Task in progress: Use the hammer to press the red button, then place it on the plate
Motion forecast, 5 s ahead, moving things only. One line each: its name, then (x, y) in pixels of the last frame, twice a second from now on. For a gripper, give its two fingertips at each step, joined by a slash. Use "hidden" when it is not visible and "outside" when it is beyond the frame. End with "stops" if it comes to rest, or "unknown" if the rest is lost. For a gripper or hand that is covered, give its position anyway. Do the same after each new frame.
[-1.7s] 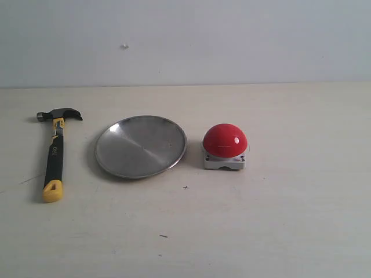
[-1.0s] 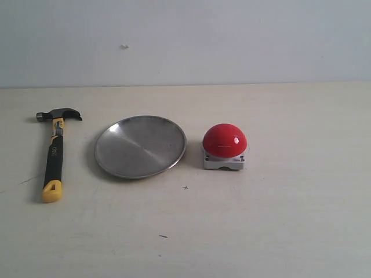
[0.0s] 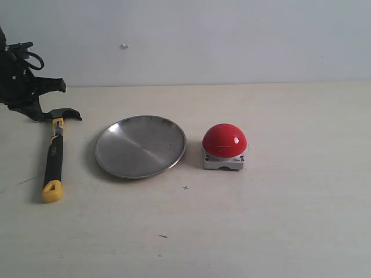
black and yellow claw hammer: (56, 153) (56, 153) (56, 153) (56, 153) (56, 153) (59, 149) (64, 141) (67, 105) (43, 83) (23, 76) hidden
robot's left gripper: (41, 118)/(41, 118) (46, 116)/(64, 114) (48, 133)/(68, 130) (48, 135)/(68, 132) (48, 135)/(68, 132) (49, 138)/(68, 135) (59, 129)/(73, 127) (79, 93)/(92, 92) (56, 73)/(71, 71) (3, 34)/(19, 27) outside

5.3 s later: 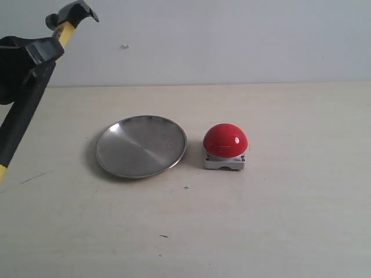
black and yellow claw hammer: (36, 90) (44, 89) (42, 83) (41, 83) (46, 84) (51, 85) (53, 83) (54, 82) (62, 97) (96, 105) (166, 93)
robot's left gripper: (46, 50)/(60, 43) (58, 39)/(73, 33) (58, 36)/(74, 31) (58, 36)/(75, 32) (61, 36)/(78, 33) (75, 36)/(92, 35) (79, 37)/(96, 38) (79, 36)/(96, 36) (57, 20)/(86, 20) (7, 5)/(19, 3) outside
robot's right gripper: outside outside (104, 129)/(135, 134) (15, 102)/(51, 115) outside/(36, 106) (8, 92)/(43, 111) (19, 90)/(37, 102) (20, 89)/(37, 102) (28, 102)/(45, 113) (65, 134)/(85, 137) (144, 98)/(163, 99)

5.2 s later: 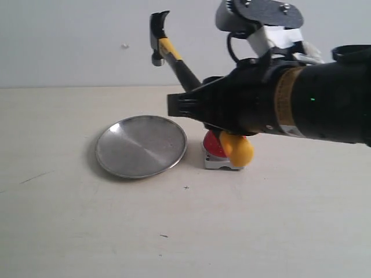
black and yellow claw hammer: (194, 88) (256, 126) (268, 147) (257, 160) (224, 133) (163, 83) (77, 44) (85, 74) (139, 123) (156, 133) (153, 135)
robot's right gripper: (185, 100)/(205, 100) (264, 140)/(284, 138) (257, 167)/(276, 166) (241, 126)/(260, 126) (232, 139)/(251, 139) (161, 100)/(179, 101) (37, 74)/(61, 69) (85, 41)/(101, 53) (134, 124)/(145, 132) (147, 137)/(159, 144) (133, 142)/(146, 148)

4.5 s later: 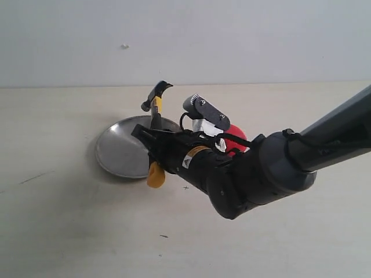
black and yellow claw hammer: (156, 133) (153, 135) (150, 138) (151, 141) (154, 146) stops
robot's right gripper: (147, 137)/(159, 144) (133, 142)/(146, 148) (139, 143)/(151, 149) (137, 145)/(154, 153) (159, 100)/(177, 104) (236, 100)/(236, 100) (299, 84)/(299, 83) outside outside outside outside

